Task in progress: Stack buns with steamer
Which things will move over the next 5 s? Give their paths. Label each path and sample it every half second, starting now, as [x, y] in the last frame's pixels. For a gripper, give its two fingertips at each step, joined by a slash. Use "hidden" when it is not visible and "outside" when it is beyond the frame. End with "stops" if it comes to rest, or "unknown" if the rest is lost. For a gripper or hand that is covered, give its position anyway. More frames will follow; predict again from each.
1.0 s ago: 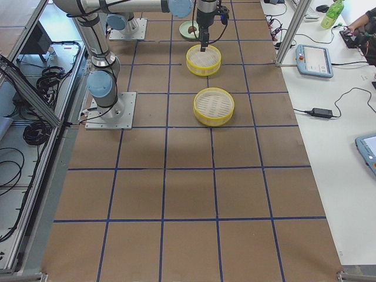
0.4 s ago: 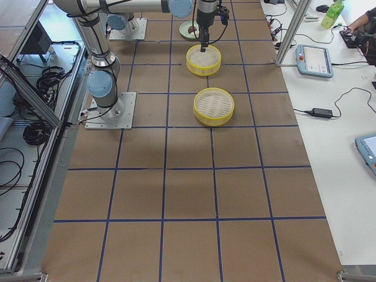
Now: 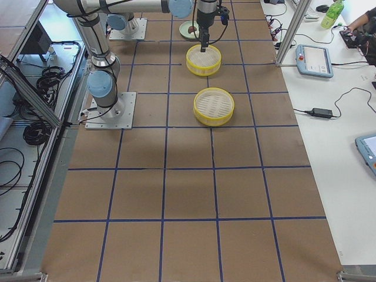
yellow steamer basket: [214, 107] [214, 107] [214, 107] [214, 107] [214, 107] [214, 106] [215, 105] [216, 95] [218, 85] [217, 76] [214, 64]
white bun: [196, 33] [196, 33] hidden [196, 33] [196, 33] [197, 29] [197, 26] hidden hidden hidden hidden
right gripper: [203, 52]/[203, 49] [208, 71]/[209, 67] [219, 100]/[220, 96] [220, 116]/[221, 111] [217, 126]/[219, 121] [218, 124]/[219, 120] [218, 121]/[219, 118] [218, 110]/[219, 107] [218, 99]/[219, 96] [216, 89]/[217, 87] [211, 76]/[212, 74]
left gripper: outside outside [195, 24]/[195, 21] [196, 32]/[196, 28] [197, 36]/[197, 32] [197, 31]/[198, 27] [198, 27]/[199, 24] [204, 35]/[205, 32] [210, 42]/[210, 39] [208, 38]/[208, 35] [204, 32]/[205, 29]

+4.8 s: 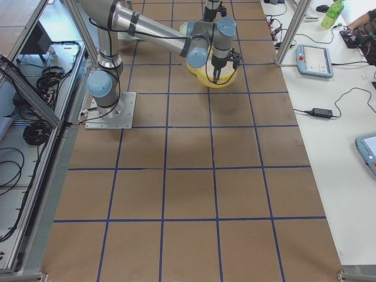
yellow steamer basket: [216, 70] [211, 56] [208, 51] [206, 52] stops
brown bun: hidden hidden hidden hidden hidden hidden hidden hidden [206, 45] [211, 48] [216, 53]
right gripper: [215, 83]/[216, 81] [206, 66]/[207, 64] [202, 60]/[202, 58] [200, 61]/[201, 60] [200, 62]/[200, 61] [199, 64]/[200, 61] [203, 66]/[205, 61] [202, 56]/[204, 52] [201, 47]/[202, 44] [202, 47]/[203, 44] [204, 49]/[205, 46]
left gripper: [207, 35]/[207, 32] [201, 28]/[202, 25] [196, 27]/[197, 24] [193, 31]/[194, 27] [193, 31]/[194, 28] [202, 25]/[203, 22] [209, 30]/[210, 27] [211, 34]/[212, 31] [212, 35]/[212, 32] [211, 31]/[211, 29] [209, 28]/[210, 25]

